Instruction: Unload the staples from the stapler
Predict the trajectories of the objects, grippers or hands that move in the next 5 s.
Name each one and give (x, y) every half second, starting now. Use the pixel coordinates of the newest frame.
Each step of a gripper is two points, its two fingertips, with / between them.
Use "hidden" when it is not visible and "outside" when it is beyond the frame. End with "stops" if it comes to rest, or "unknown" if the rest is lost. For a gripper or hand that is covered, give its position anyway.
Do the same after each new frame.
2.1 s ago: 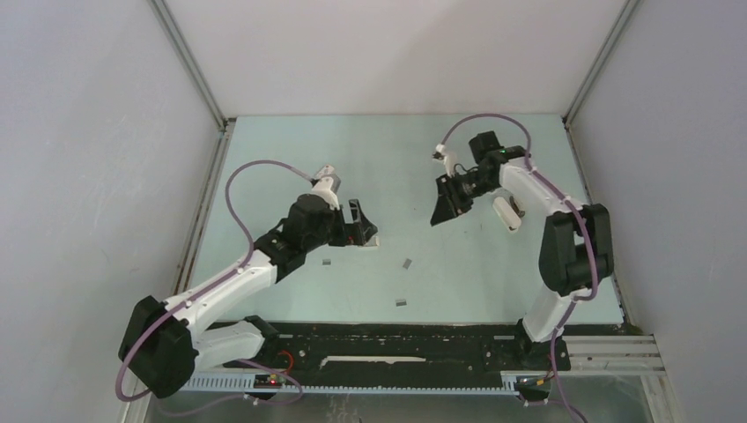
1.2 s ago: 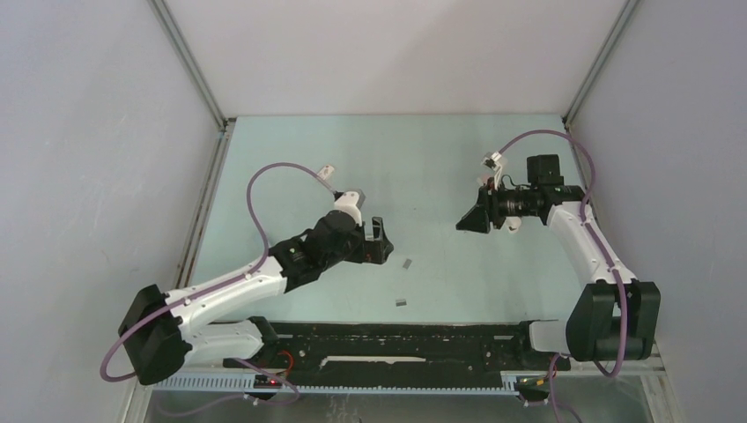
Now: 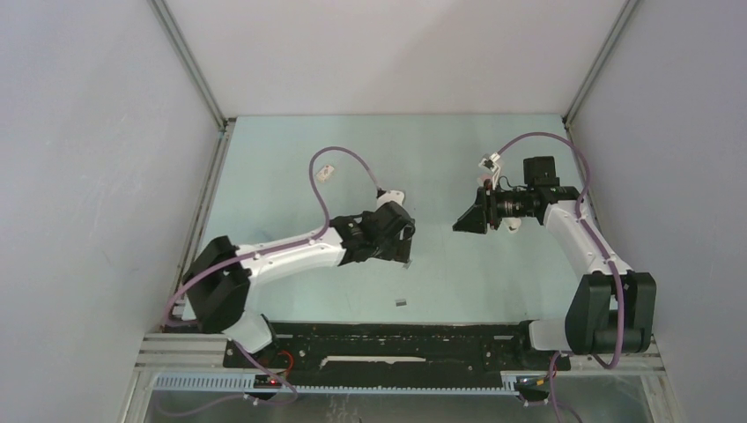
small grey staple strip: (407, 263) (407, 263) (407, 263) (407, 263) (408, 263) (407, 261) (404, 256) hidden hidden (370, 240) (370, 240)
robot's left gripper: (381, 247)/(407, 252) (406, 254)/(419, 258) (408, 255)/(418, 259) (404, 259)/(414, 263) (407, 260)/(413, 262) (408, 260)/(411, 261) (401, 247)/(403, 248) (377, 248)/(379, 249) (362, 237)/(364, 237) stops

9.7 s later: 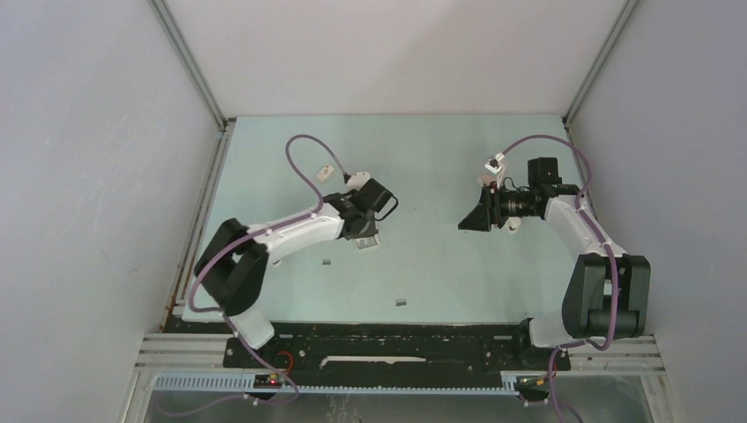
robot's left gripper: (360, 230)/(365, 229) (324, 226)/(350, 222) (300, 238)/(328, 227) (303, 240)/(330, 227) (304, 246)/(328, 231) (306, 247)/(328, 230) (309, 247)/(330, 230) (310, 248)/(330, 231) (314, 251)/(332, 234) (322, 252)/(340, 235) (322, 259)/(339, 241)

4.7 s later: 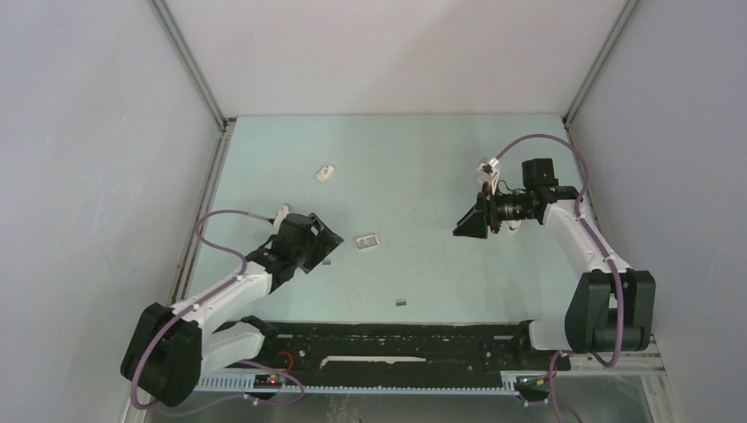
robot's left gripper: (322, 256)/(340, 239) (324, 259)/(339, 242) (325, 253)/(332, 245) (319, 260)/(324, 253) (321, 271)/(324, 265) (320, 271)/(324, 266) (323, 266)/(326, 261) (323, 268)/(325, 264) (322, 265)/(324, 261) (319, 261)/(322, 257) (320, 259)/(323, 254)

